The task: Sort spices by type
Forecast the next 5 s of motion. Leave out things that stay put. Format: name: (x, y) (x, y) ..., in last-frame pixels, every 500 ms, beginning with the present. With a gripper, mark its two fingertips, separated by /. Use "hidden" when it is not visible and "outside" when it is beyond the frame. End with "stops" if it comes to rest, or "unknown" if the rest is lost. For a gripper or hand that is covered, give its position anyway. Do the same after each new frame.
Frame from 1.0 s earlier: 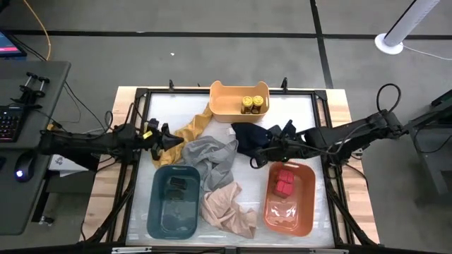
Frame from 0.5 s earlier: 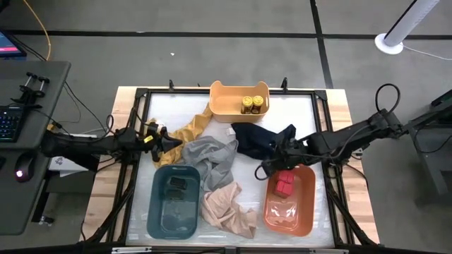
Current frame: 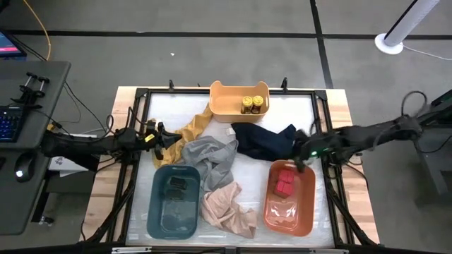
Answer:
robot's left gripper: (183, 137)/(183, 137) (183, 137)/(183, 137) (183, 137)/(183, 137) (183, 137)/(183, 137) (183, 137)/(183, 137) (183, 137)/(183, 137) (183, 137)/(183, 137) (177, 136)/(177, 136) (178, 145)/(178, 145) stops
robot's right gripper: (278, 157)/(278, 157) (289, 136)/(289, 136) (281, 141)/(281, 141) (280, 143)/(280, 143) (279, 146)/(279, 146) stops

